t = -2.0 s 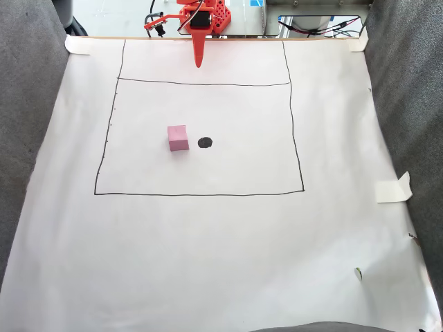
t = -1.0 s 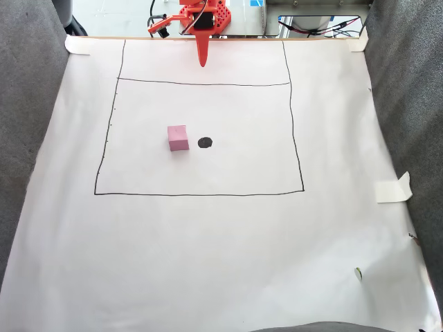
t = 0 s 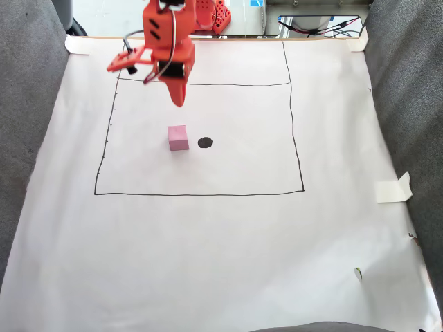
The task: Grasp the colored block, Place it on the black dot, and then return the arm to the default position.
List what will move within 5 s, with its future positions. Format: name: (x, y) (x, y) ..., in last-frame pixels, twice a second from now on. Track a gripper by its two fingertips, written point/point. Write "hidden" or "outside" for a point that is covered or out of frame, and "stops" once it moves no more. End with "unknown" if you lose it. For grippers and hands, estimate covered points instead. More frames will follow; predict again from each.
pink cube block: (178, 138) (178, 138) (178, 138) (178, 138) (178, 138) (178, 138) (177, 136) (182, 134) (195, 134) (208, 134) (209, 132)
gripper: (182, 105)/(182, 106) (184, 126)/(183, 126) (186, 126)/(181, 137) (180, 119)/(169, 151) (182, 120)/(173, 152) (186, 124)/(180, 154) (185, 126)/(179, 148) (182, 126)/(180, 132) (181, 120)/(179, 126) (213, 130)/(211, 136) (214, 128)/(213, 134)

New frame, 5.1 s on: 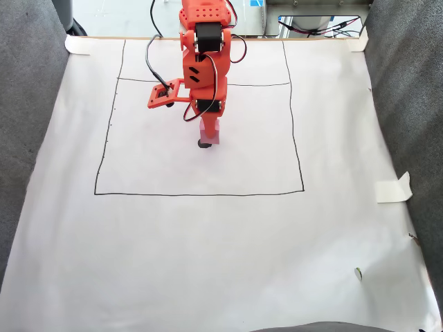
pink cube block: (210, 131) (200, 135) (203, 135) stops
gripper: (214, 127)/(212, 133) (205, 132)/(203, 138) (207, 131)/(205, 137) (209, 131)/(207, 138) (208, 132)/(206, 138) (207, 131)/(203, 147) (205, 123)/(199, 150) (203, 89)/(196, 100) (203, 50)/(203, 50) (197, 57)/(197, 57) (203, 70)/(203, 70)

